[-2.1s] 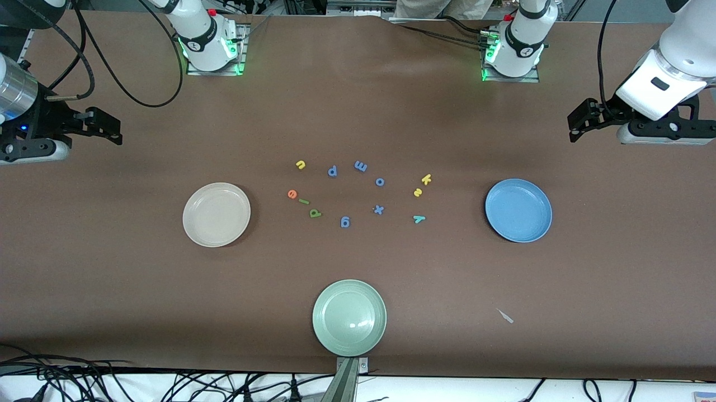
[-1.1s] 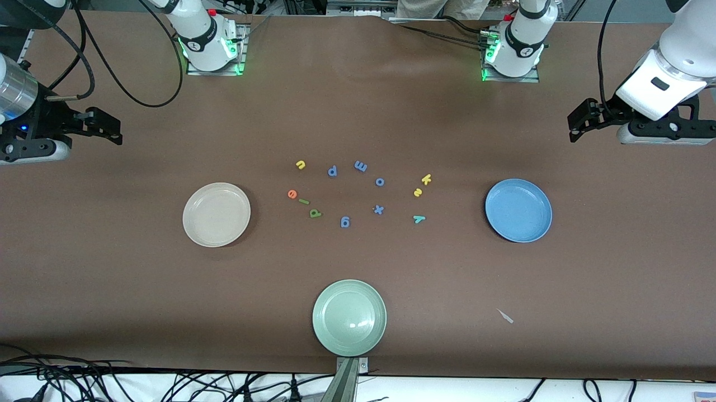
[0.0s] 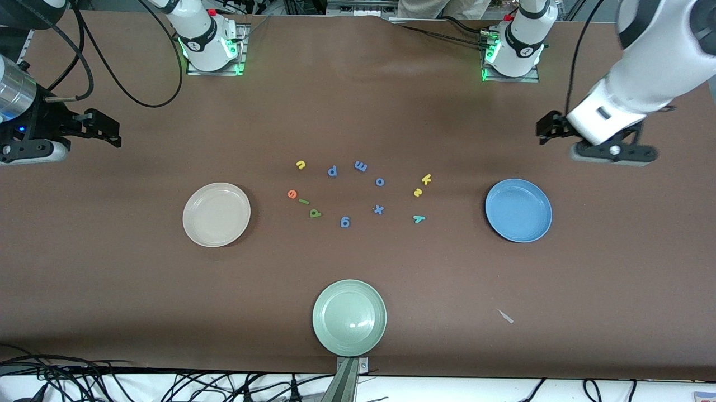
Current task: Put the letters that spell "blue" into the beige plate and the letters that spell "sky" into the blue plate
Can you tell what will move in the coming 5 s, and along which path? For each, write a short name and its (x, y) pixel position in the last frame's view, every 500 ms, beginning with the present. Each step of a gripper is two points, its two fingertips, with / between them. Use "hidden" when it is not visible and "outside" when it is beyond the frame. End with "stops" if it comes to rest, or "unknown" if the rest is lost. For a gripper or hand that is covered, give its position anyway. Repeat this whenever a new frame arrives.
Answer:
robot's left gripper: (544, 140)/(587, 144) (497, 158)/(535, 166) (442, 184)/(474, 197) (413, 196)/(438, 212) (413, 206)/(431, 225) (418, 215)/(426, 225) (420, 220)/(422, 222) (440, 221)/(442, 223) (501, 216)/(504, 219) (515, 205)/(519, 209) (489, 194)/(510, 213)
robot's right gripper: (72, 146)/(118, 143) (78, 154)/(122, 151) (111, 160)/(151, 155) (197, 188)/(232, 186) (252, 174)/(282, 179) (282, 163)/(309, 168) (287, 166)/(313, 169) (288, 166)/(313, 169) (294, 164)/(314, 167) (297, 168)/(307, 169) (289, 171)/(298, 172)

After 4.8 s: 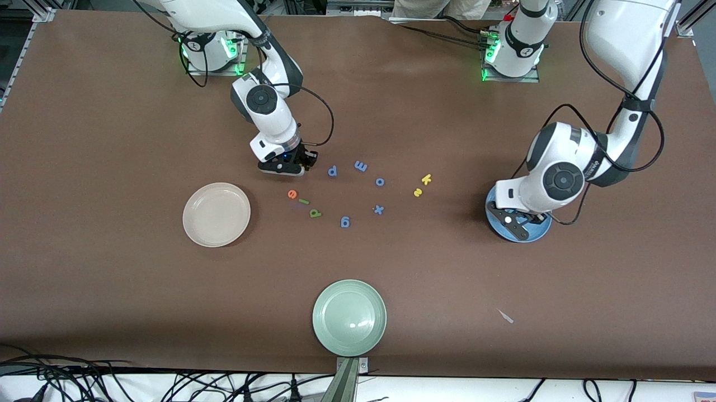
orange letter e: (292, 194) (292, 194) (292, 194) (292, 194) (292, 194) hidden hidden hidden hidden (226, 230) (226, 230)
yellow letter s: (417, 192) (417, 192) hidden hidden (417, 192) (417, 192) hidden hidden hidden (508, 204) (508, 204)
robot's left gripper: (506, 200)/(520, 213) (456, 186)/(483, 203) (415, 181)/(443, 192) (405, 181)/(432, 191) (406, 185)/(429, 195) (414, 191)/(422, 195) (433, 193)/(439, 195) (489, 196)/(496, 200) (496, 193)/(514, 202) (442, 176)/(471, 185) (426, 175)/(454, 182)
robot's right gripper: (298, 168)/(306, 169) (256, 182)/(266, 182) (221, 206)/(234, 205) (251, 194)/(278, 195) (277, 193)/(301, 195) (280, 195)/(300, 197) (285, 197)/(294, 197) (239, 212)/(248, 211) (228, 211)/(253, 209) (272, 199)/(301, 199) (285, 200)/(313, 201)

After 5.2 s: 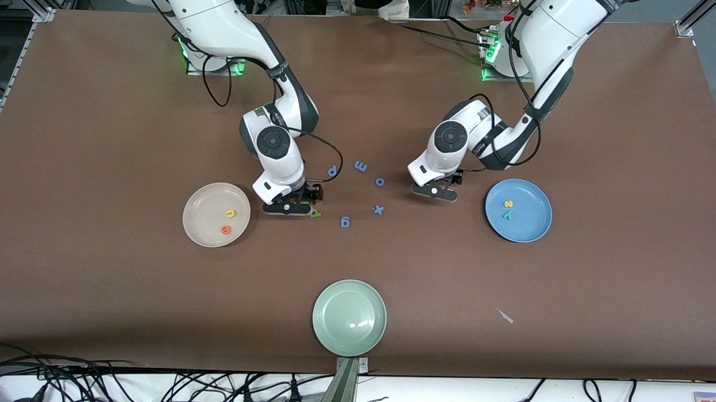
robot's left gripper: (421, 175)/(448, 182) (413, 174)/(432, 178) (420, 177)/(429, 180) (433, 181)/(442, 184) (495, 192)/(505, 196) (509, 193)/(528, 202) (521, 182)/(559, 193) (577, 173)/(627, 180) (571, 173)/(617, 180) (569, 162)/(615, 167) (570, 148)/(614, 151)
robot's right gripper: (286, 201)/(313, 202) (289, 202)/(311, 203) (298, 203)/(310, 203) (271, 209)/(283, 208) (222, 214)/(242, 211) (266, 210)/(293, 209) (289, 209)/(314, 211) (297, 211)/(321, 214) (306, 212)/(328, 214) (310, 215)/(321, 216) (281, 218)/(293, 218)

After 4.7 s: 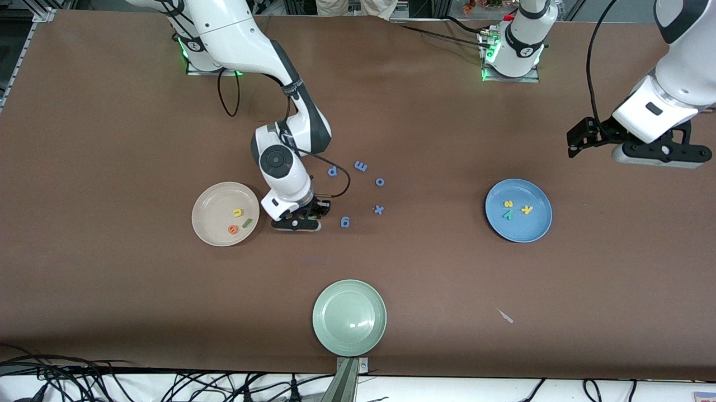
robot's right gripper: (305, 216)/(317, 216) (254, 217)/(267, 215) (211, 205)/(228, 202) (192, 199)/(227, 191) (159, 191)/(199, 184) (154, 186)/(195, 177) (154, 186)/(195, 177) (150, 186)/(191, 177) (142, 183)/(184, 177) (142, 183)/(184, 177) (125, 177)/(169, 173)

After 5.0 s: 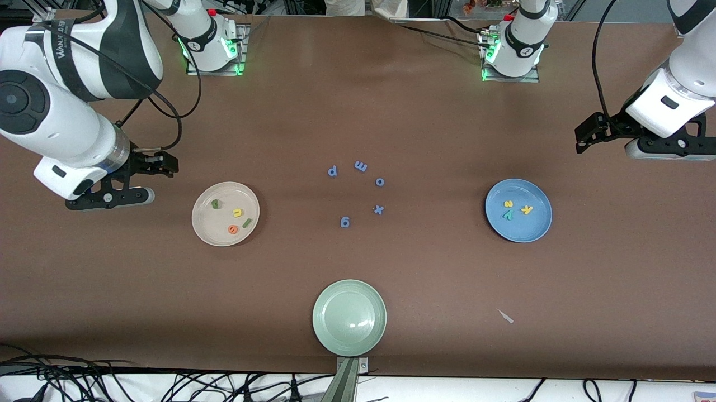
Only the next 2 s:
robot's right gripper: (125, 177)/(169, 173) (116, 169)/(158, 166) (91, 138)/(133, 136) stops

